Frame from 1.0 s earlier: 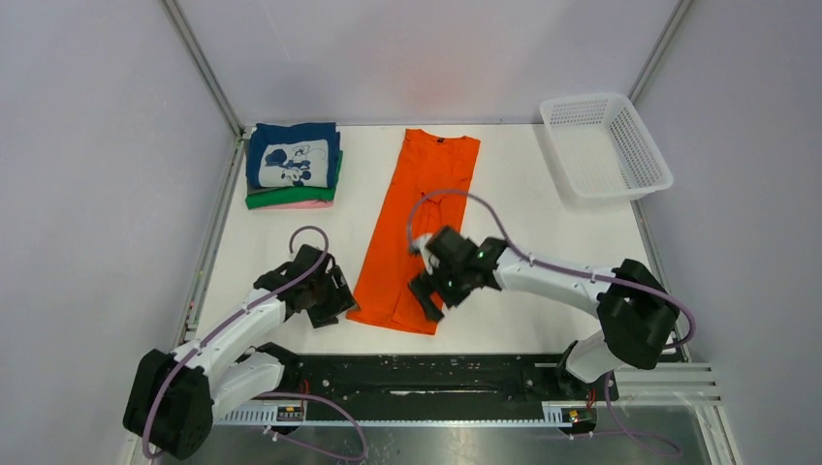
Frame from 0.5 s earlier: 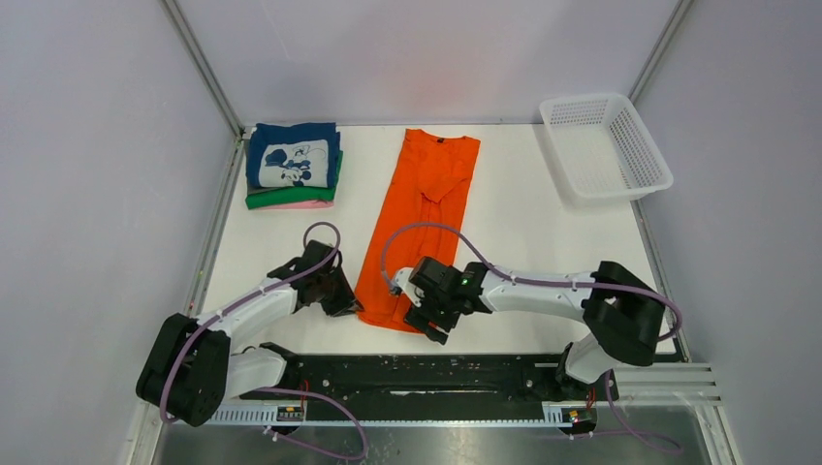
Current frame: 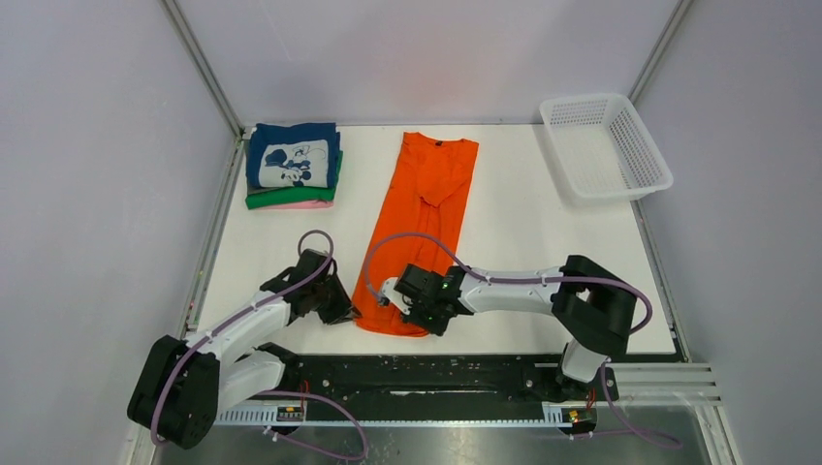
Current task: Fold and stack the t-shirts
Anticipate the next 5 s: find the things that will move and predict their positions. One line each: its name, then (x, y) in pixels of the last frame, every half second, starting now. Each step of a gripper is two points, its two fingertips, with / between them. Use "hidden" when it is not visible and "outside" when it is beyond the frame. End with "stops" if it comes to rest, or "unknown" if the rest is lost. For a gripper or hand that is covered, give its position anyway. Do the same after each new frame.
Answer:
orange t-shirt: (417, 235) (421, 227) (424, 207) (424, 203) (424, 202) (425, 202) (429, 207) (421, 248) (411, 278) (413, 272) (421, 264)
robot's left gripper: (358, 316)/(359, 315) (371, 284)/(373, 283) (393, 204)/(395, 203) (393, 194)/(403, 188) (358, 224)/(385, 207) (368, 251)/(380, 243) (379, 249)/(380, 248) (354, 282)/(355, 282) (347, 264)/(348, 264) (382, 226)/(383, 226) (410, 218)/(411, 217)
robot's right gripper: (430, 330)/(431, 329) (433, 311)/(433, 311) (444, 239)/(444, 239) (450, 222)/(455, 221) (440, 249)/(467, 237) (426, 275)/(441, 257) (438, 265)/(440, 264) (420, 322)/(420, 322) (417, 321)/(417, 321) (451, 278)/(451, 278) (469, 263)/(471, 263)

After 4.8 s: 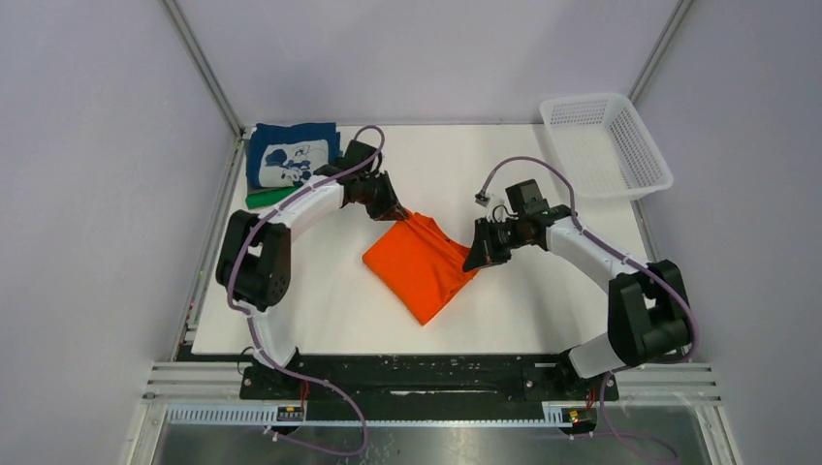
orange t-shirt: (420, 266) (424, 261) (424, 261) (428, 261) (404, 238) (362, 186) (334, 154) (313, 142) (298, 149) (290, 150) (289, 150)
robot's left gripper: (405, 217)/(406, 216) (396, 208)/(424, 195) (377, 230)/(407, 230) (399, 242)/(408, 243) (378, 215)/(380, 216) (334, 153)/(336, 153) (313, 124)/(315, 124) (296, 106)/(298, 106) (253, 138)/(267, 136) (249, 150)/(283, 137) (298, 211)/(330, 196)
robot's right gripper: (464, 268)/(465, 268) (465, 249)/(494, 249) (501, 227)/(537, 227) (507, 232)/(544, 233) (511, 231)/(548, 231) (515, 228)/(553, 228) (520, 226)/(558, 227) (522, 227)/(560, 227) (522, 231)/(560, 231) (532, 221)/(571, 226) (536, 236)/(573, 248)

